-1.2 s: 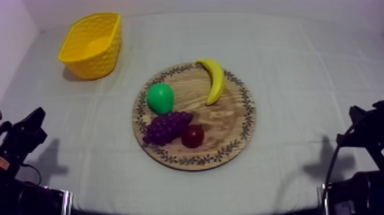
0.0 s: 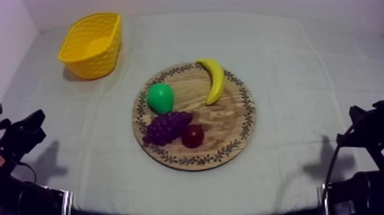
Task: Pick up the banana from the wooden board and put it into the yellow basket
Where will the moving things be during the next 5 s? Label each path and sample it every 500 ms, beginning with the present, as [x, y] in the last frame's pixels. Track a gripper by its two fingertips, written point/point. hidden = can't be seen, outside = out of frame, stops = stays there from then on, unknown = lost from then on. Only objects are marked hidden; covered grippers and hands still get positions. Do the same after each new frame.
yellow banana: [215, 80] [215, 80] [215, 80] [215, 80] [215, 80] [215, 80] [215, 80] [215, 80] [215, 80] [216, 80] [200, 51]
robot's left gripper: [44, 115]/[44, 115] [44, 70]/[44, 70] [104, 34]/[104, 34] [163, 40]/[163, 40] [185, 54]/[185, 54] [171, 56]/[201, 57] [177, 62]/[211, 65] [194, 67]/[226, 73] [205, 76]/[234, 81] [213, 80]/[226, 82] [202, 55]/[215, 58]

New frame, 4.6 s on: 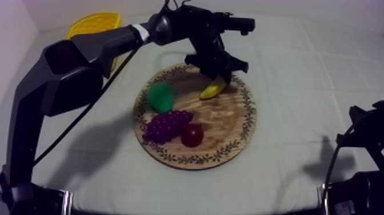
yellow banana: [217, 80] [196, 43] [138, 38] [80, 32] [89, 40] [97, 46] stops
robot's left gripper: [214, 80]/[227, 82] [192, 40]/[206, 42] [107, 9]/[120, 8] [81, 34]/[91, 32] [84, 36]/[102, 33] [88, 29]/[91, 29] [74, 27]/[74, 27] [42, 77]/[42, 77] [43, 116]/[43, 116] stops

